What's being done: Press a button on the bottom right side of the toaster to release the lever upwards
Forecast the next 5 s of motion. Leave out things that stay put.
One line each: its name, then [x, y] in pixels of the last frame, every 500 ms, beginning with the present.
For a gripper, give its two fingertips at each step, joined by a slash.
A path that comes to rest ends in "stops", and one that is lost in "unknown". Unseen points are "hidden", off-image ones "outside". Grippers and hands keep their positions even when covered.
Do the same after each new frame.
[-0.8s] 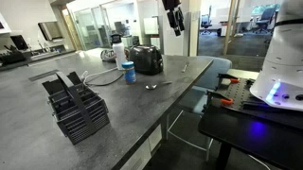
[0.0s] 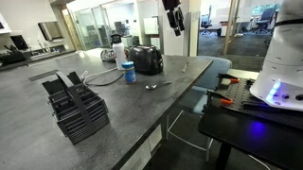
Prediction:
gripper: [182, 31]/[178, 36] [180, 32]/[176, 36] [179, 40]/[178, 43] [174, 48]/[174, 48] [174, 49]/[174, 49] [169, 51]/[169, 51] [168, 53]/[168, 53] [169, 54]/[169, 54] [170, 59]/[170, 59] [168, 60]/[168, 60] [167, 62]/[167, 62]

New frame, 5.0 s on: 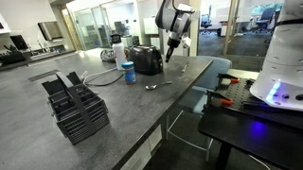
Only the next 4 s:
toaster lever: [160, 61] [160, 61] [160, 61] [160, 57] [159, 53] stops
gripper: [167, 62]/[167, 62] [166, 63]/[166, 63] [166, 63]/[166, 63] [165, 63]/[165, 63] [165, 64]/[165, 64] [164, 63]/[164, 64] [168, 65]/[168, 65] [171, 60]/[171, 60] [169, 45]/[169, 45]

